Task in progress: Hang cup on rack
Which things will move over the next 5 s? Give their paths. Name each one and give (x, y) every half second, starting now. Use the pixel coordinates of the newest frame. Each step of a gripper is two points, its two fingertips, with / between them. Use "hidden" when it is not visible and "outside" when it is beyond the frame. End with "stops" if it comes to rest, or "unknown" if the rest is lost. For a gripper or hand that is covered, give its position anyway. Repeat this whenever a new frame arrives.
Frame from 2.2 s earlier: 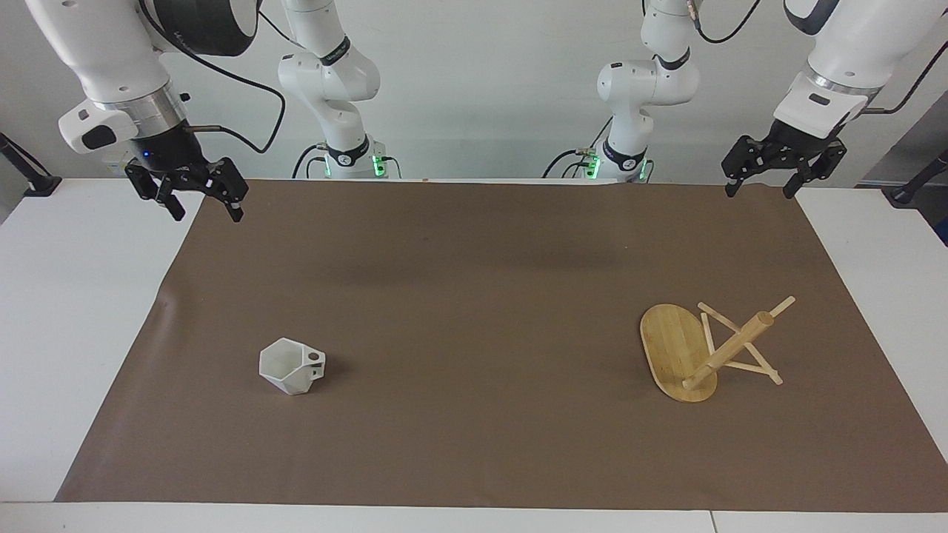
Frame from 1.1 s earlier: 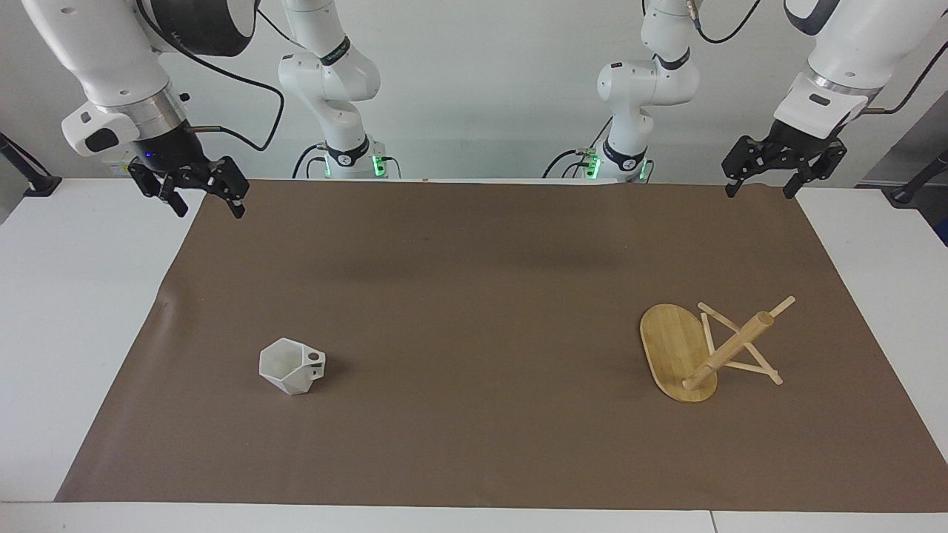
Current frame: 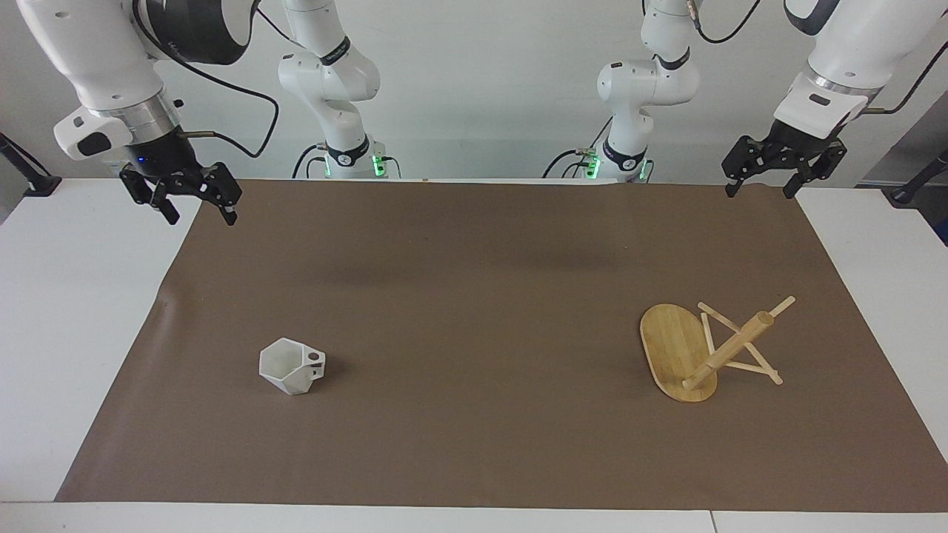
white hexagonal cup: (292, 366) (292, 366) (292, 366) (292, 366) (292, 366) (292, 366) (292, 366) (289, 367) (286, 366) (298, 357) (321, 344)
robot's right gripper: (177, 221)/(231, 222) (202, 265)/(252, 266) (219, 320)/(266, 321) (235, 349)/(281, 348) (237, 364)/(283, 363) (238, 366)/(284, 366) (237, 370)/(276, 368) (243, 372)/(270, 370) (259, 369)/(261, 369) (265, 365)/(267, 365) (295, 349)/(297, 348)

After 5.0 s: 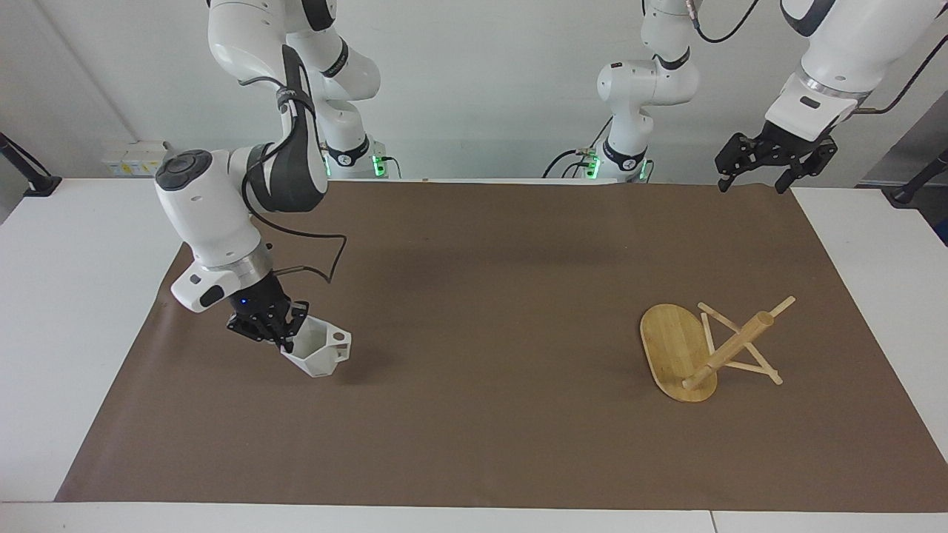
white hexagonal cup: (315, 345) (377, 333) (410, 325) (467, 307) (536, 278) (558, 270) (580, 262) stops
robot's left gripper: (726, 186)/(779, 187) (708, 187)/(760, 184) (697, 188)/(745, 182) (680, 201)/(710, 186) (658, 232)/(660, 202) (638, 273)/(622, 232) (616, 292)/(597, 249) (612, 292)/(593, 249) (605, 288)/(592, 255) stops
robot's right gripper: (289, 350)/(291, 350) (348, 340)/(350, 340) (384, 334)/(386, 333) (441, 316)/(443, 315) (511, 288)/(513, 287) (529, 283)/(531, 282) (551, 273)/(552, 272) (558, 269)/(560, 268) stops

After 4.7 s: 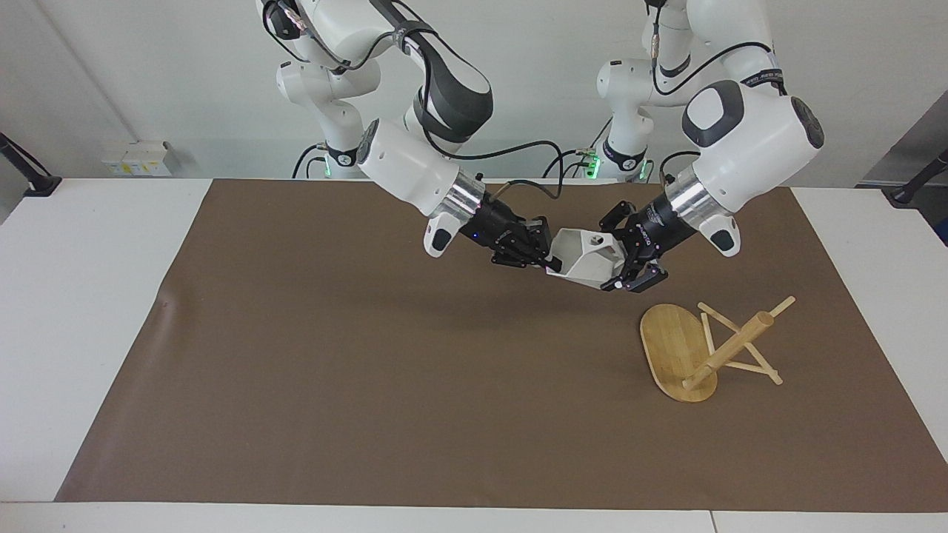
white hexagonal cup: (585, 258) (581, 258) (579, 258) (588, 263) (615, 278) (642, 294) (662, 305) (678, 314) (689, 320) (697, 323) (701, 325)
robot's left gripper: (605, 288)/(592, 255) (601, 287)/(588, 254) (600, 287)/(587, 254) (607, 289)/(592, 256) (642, 298)/(618, 266) (669, 300)/(639, 274) (687, 306)/(654, 285) (692, 309)/(658, 292) (701, 314)/(666, 299) (705, 318)/(671, 306) (708, 317)/(673, 306)
robot's right gripper: (558, 269)/(559, 268) (555, 270)/(565, 264) (538, 272)/(573, 252) (502, 295)/(541, 275) (413, 327)/(458, 310) (318, 320)/(370, 311) (268, 304)/(321, 300) (233, 274)/(287, 274) (209, 240)/(264, 242) (185, 234)/(236, 238) (192, 222)/(243, 224)

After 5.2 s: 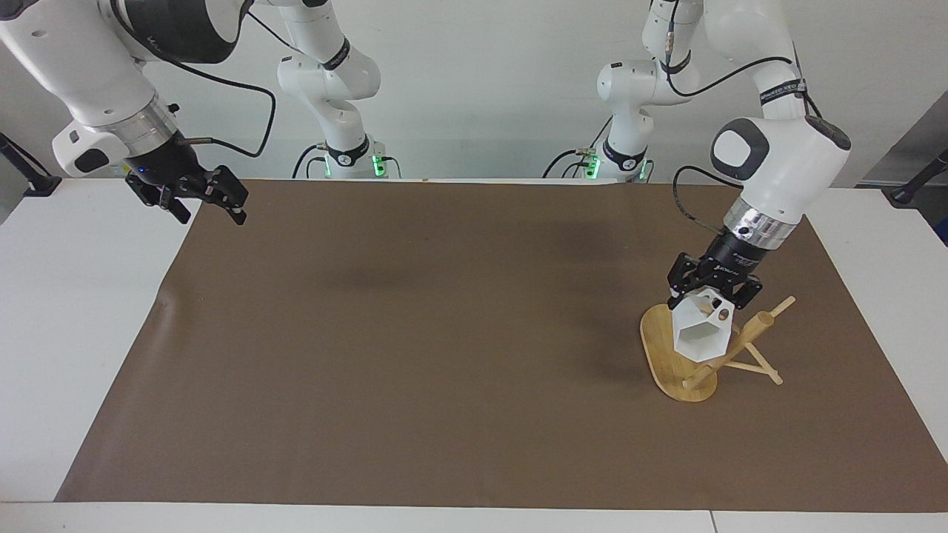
white hexagonal cup: (702, 326) (707, 329) (707, 333) (707, 346) stops
robot's left gripper: (709, 318)/(675, 308) (713, 320)/(678, 311) (714, 321)/(679, 311) (718, 318)/(679, 307) (746, 286)/(697, 267) (736, 276)/(693, 244) (709, 259)/(699, 226) (704, 242)/(726, 221) (711, 214)/(756, 211) (733, 197)/(784, 198) (740, 187)/(794, 189)

